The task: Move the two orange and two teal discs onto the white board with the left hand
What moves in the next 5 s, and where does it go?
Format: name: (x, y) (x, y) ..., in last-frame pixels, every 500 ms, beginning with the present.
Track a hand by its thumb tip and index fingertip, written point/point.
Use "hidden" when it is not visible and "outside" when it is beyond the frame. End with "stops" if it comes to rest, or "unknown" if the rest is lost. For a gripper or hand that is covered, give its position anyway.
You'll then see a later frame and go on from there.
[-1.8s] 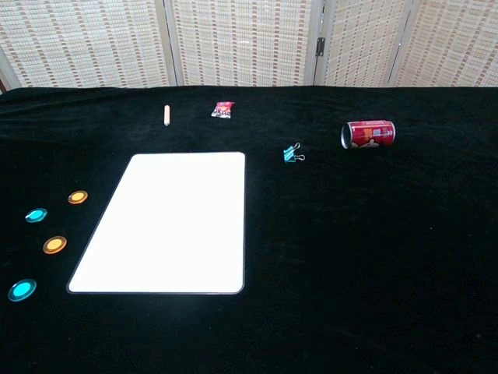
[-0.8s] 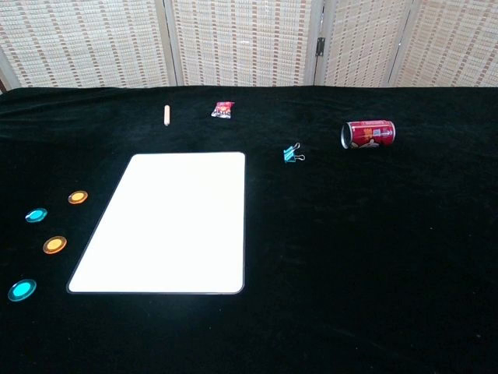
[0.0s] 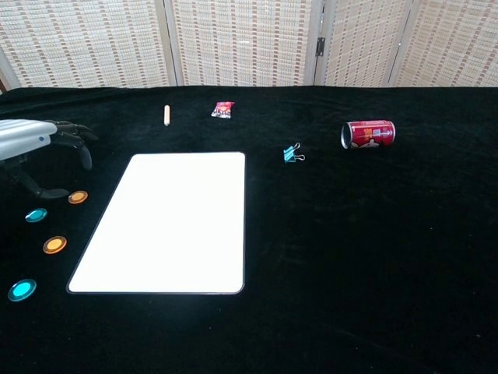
orange disc: (78, 197) (78, 197) (78, 197) (78, 193) (110, 171) (135, 178) (149, 182) stops
orange disc: (54, 245) (54, 245) (54, 245) (54, 245) (54, 245) (54, 245) (54, 245) (54, 245) (54, 245) (55, 244) (63, 234)
left robot hand: (67, 192)/(88, 168) (77, 204)/(94, 184) (79, 206)/(91, 191) (80, 202)/(91, 190) (111, 180)/(123, 170) (126, 183)/(149, 159) (112, 195)/(139, 169) (69, 227)/(93, 208) (53, 253)/(76, 235) (48, 256)/(70, 239) (57, 244)/(74, 228)

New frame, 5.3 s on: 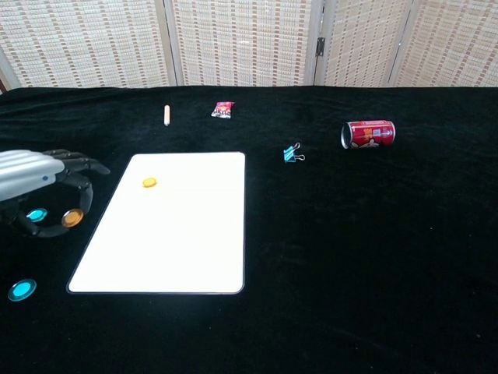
orange disc: (72, 218) (130, 182) (166, 175) (173, 180) (175, 184) stops
teal disc: (36, 215) (36, 215) (36, 215) (36, 215) (36, 215) (36, 215) (36, 215) (36, 215) (36, 215) (45, 210) (83, 206)
left robot hand: (67, 229)/(84, 213) (126, 192)/(140, 178) (163, 184)/(175, 172) (169, 186)/(186, 169) (137, 187)/(160, 165) (54, 189)/(72, 171) (41, 213)/(59, 196) (35, 222)/(51, 206) (33, 224)/(47, 210) (42, 219)/(54, 206) (79, 216)/(93, 203)

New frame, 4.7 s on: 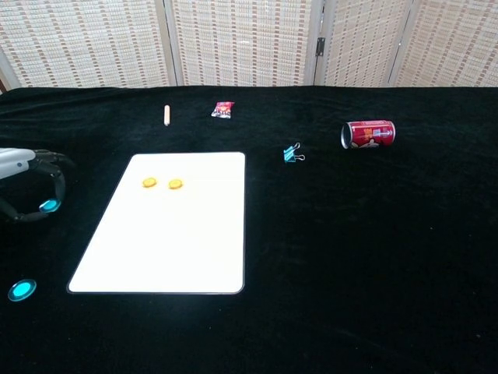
teal disc: (50, 206) (106, 206) (124, 212) (128, 215) stops
teal disc: (22, 290) (22, 290) (22, 290) (22, 290) (22, 290) (22, 290) (22, 290) (22, 290) (42, 259) (105, 216) (153, 204)
left robot hand: (47, 215)/(59, 203) (101, 216)/(116, 203) (113, 218)/(142, 188) (90, 227)/(122, 197) (48, 256)/(80, 232) (12, 291)/(46, 266) (7, 303)/(40, 276) (11, 304)/(38, 281) (35, 272)/(56, 253) (99, 227)/(117, 210) (147, 215)/(163, 200)

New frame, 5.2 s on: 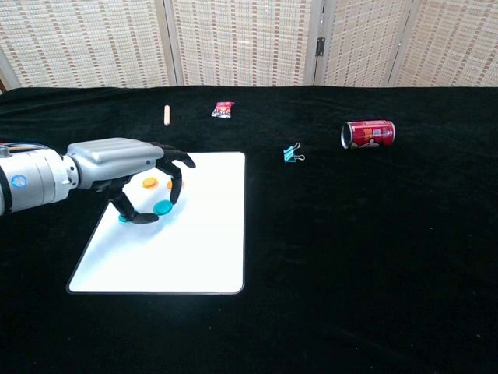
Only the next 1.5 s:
teal disc: (163, 207) (163, 214) stops
left robot hand: (157, 217)/(173, 203) (158, 222)/(174, 209) (146, 191)/(177, 153) outside

